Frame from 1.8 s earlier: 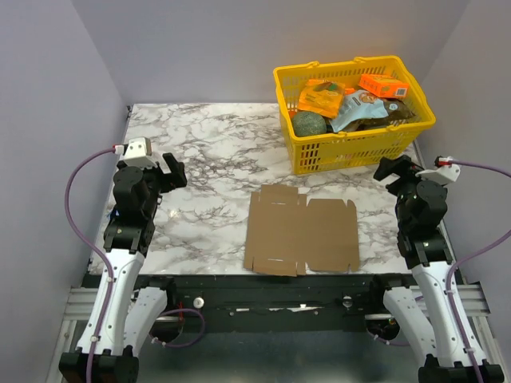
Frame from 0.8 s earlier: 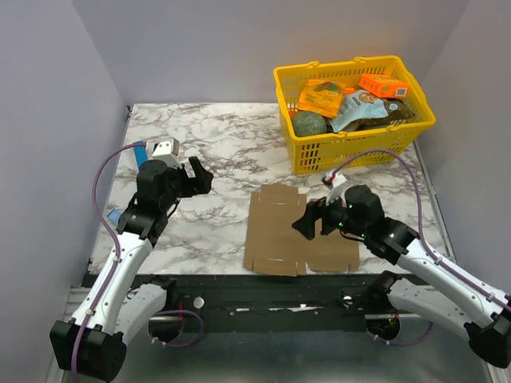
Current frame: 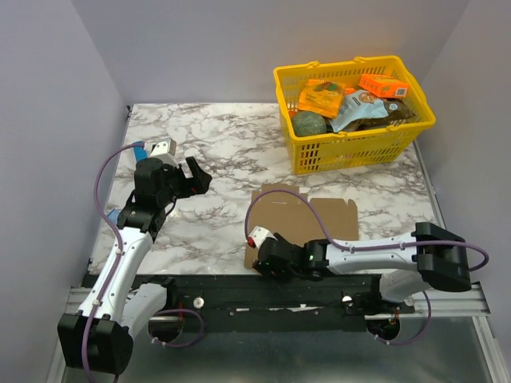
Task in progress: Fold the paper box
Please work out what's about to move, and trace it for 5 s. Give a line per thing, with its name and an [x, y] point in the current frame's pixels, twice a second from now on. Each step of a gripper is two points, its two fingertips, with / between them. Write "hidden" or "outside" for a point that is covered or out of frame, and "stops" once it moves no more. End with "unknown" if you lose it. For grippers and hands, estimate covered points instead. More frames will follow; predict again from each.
brown cardboard box blank: [301, 231] [312, 236] [314, 235] [307, 231] [304, 231] [303, 233] [289, 225] [277, 228] stops
robot's left gripper: [187, 179]/[210, 176] [190, 180]/[213, 177] [215, 197]/[233, 194] [237, 197]/[253, 194] [247, 206]/[259, 204] [259, 210]/[259, 210] [252, 198]/[252, 198] [246, 193]/[246, 193] stops
robot's right gripper: [269, 274]/[281, 256] [273, 262]/[275, 259] [274, 245]/[274, 245] [267, 242]/[267, 242] [263, 242]/[263, 242] [260, 245]/[262, 242] [249, 228]/[267, 205] [267, 178]/[281, 152] [266, 193]/[271, 166] [263, 192]/[264, 179] [262, 188]/[262, 182]

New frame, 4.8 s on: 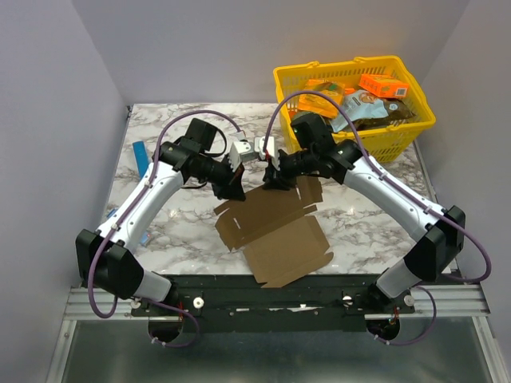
brown cardboard box blank: [275, 228] [275, 235] [274, 242] [272, 239] [271, 223] [270, 223] [269, 222] [268, 219] stops
robot's left gripper: [246, 198]/[246, 198] [245, 191]/[245, 191] [242, 163]/[250, 177] [204, 140]/[229, 154] [214, 166]/[236, 175] [226, 170]/[245, 181] [234, 174]/[239, 177] [239, 178]/[239, 178] [233, 174]/[241, 179] [215, 190]/[234, 194] [227, 193]/[238, 194]
robot's right gripper: [262, 189]/[262, 182] [263, 185]/[263, 183] [268, 193]/[268, 193] [286, 189]/[286, 189] [287, 186]/[287, 186] [287, 185]/[287, 185] [287, 186]/[287, 186] [284, 187]/[288, 182] [286, 185]/[286, 185] stops

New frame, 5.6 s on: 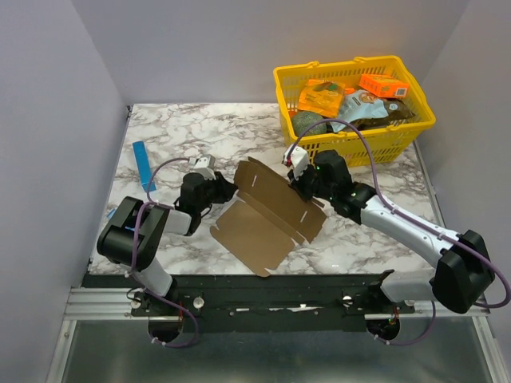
robot's left gripper: [233, 185]/[237, 185] [231, 185]/[243, 184] [234, 193]/[245, 194] [234, 191]/[247, 194] [239, 194]/[244, 195] [242, 199]/[243, 200] [248, 203]/[248, 203] [250, 203]/[251, 203] [248, 208]/[255, 208] [233, 202]/[250, 202] [239, 189]/[255, 192]

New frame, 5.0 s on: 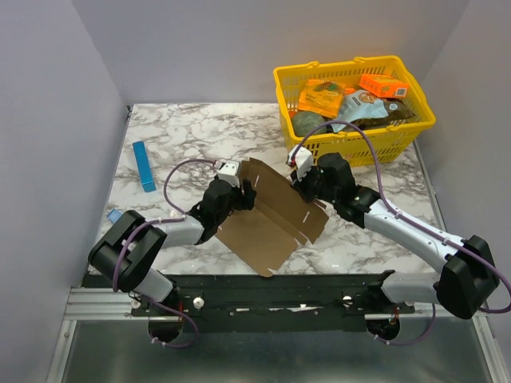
brown cardboard box blank: [271, 216] [271, 216] [271, 216] [267, 222] [262, 228] [264, 223] [265, 219] stops
robot's left gripper: [239, 188]/[255, 191] [239, 192]/[253, 195] [245, 193]/[250, 194] [256, 201]/[259, 202] [242, 200]/[257, 203] [242, 221]/[254, 224] [253, 226]/[257, 227] [256, 225]/[260, 226] [238, 212]/[255, 214] [218, 169]/[242, 170] [230, 171]/[252, 173]
robot's right gripper: [291, 184]/[291, 184] [290, 184]/[290, 184] [290, 184]/[290, 184] [290, 184]/[290, 184] [280, 198]/[280, 198] [285, 188]/[285, 188] [278, 192]/[278, 192] [272, 200]/[272, 200] stops

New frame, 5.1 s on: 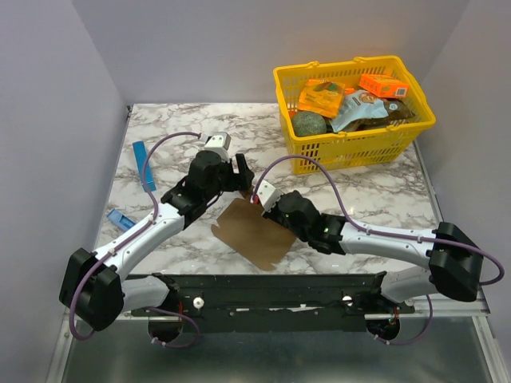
brown cardboard box blank: [261, 219] [261, 219] [261, 219] [261, 219] [261, 218] [261, 218] [262, 215] [266, 213] [267, 212] [266, 206] [262, 204]
robot's left gripper: [232, 172]/[253, 174] [236, 167]/[257, 170] [240, 172]/[261, 173] [245, 181]/[263, 180] [241, 181]/[262, 178] [199, 171]/[220, 165] [207, 174]/[227, 171] [210, 154]/[229, 153] [203, 154]/[224, 156] [206, 169]/[225, 170] [209, 173]/[228, 174]
robot's right gripper: [271, 199]/[271, 199] [271, 199]/[271, 199] [271, 199]/[271, 199] [270, 199]/[270, 199] [270, 199]/[270, 199] [267, 203]/[267, 203] [269, 199]/[269, 199] [270, 198]/[270, 198] [277, 190]/[277, 190] [281, 176]/[281, 176] [287, 174]/[287, 174]

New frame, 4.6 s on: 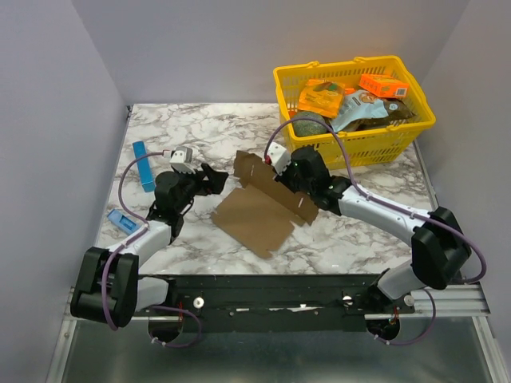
brown cardboard box blank: [266, 204] [261, 204] [253, 217] [257, 216] [257, 216] [257, 216] [259, 218] [260, 219] stops
robot's left gripper: [207, 171]/[226, 172] [210, 172]/[228, 173] [205, 182]/[223, 182] [212, 175]/[227, 179] [221, 167]/[234, 173] [228, 162]/[238, 167] [233, 167]/[235, 168] [238, 175]/[238, 175] [245, 180]/[245, 180] [245, 182]/[245, 182] [249, 182]/[250, 182]
robot's right gripper: [282, 174]/[282, 174] [286, 175]/[286, 175] [278, 185]/[278, 185] [279, 183]/[279, 183] [279, 184]/[279, 184] [279, 184]/[279, 184] [280, 184]/[280, 184] [280, 184]/[280, 184] [282, 185]/[282, 185] [280, 188]/[280, 188] [283, 192]/[283, 192]

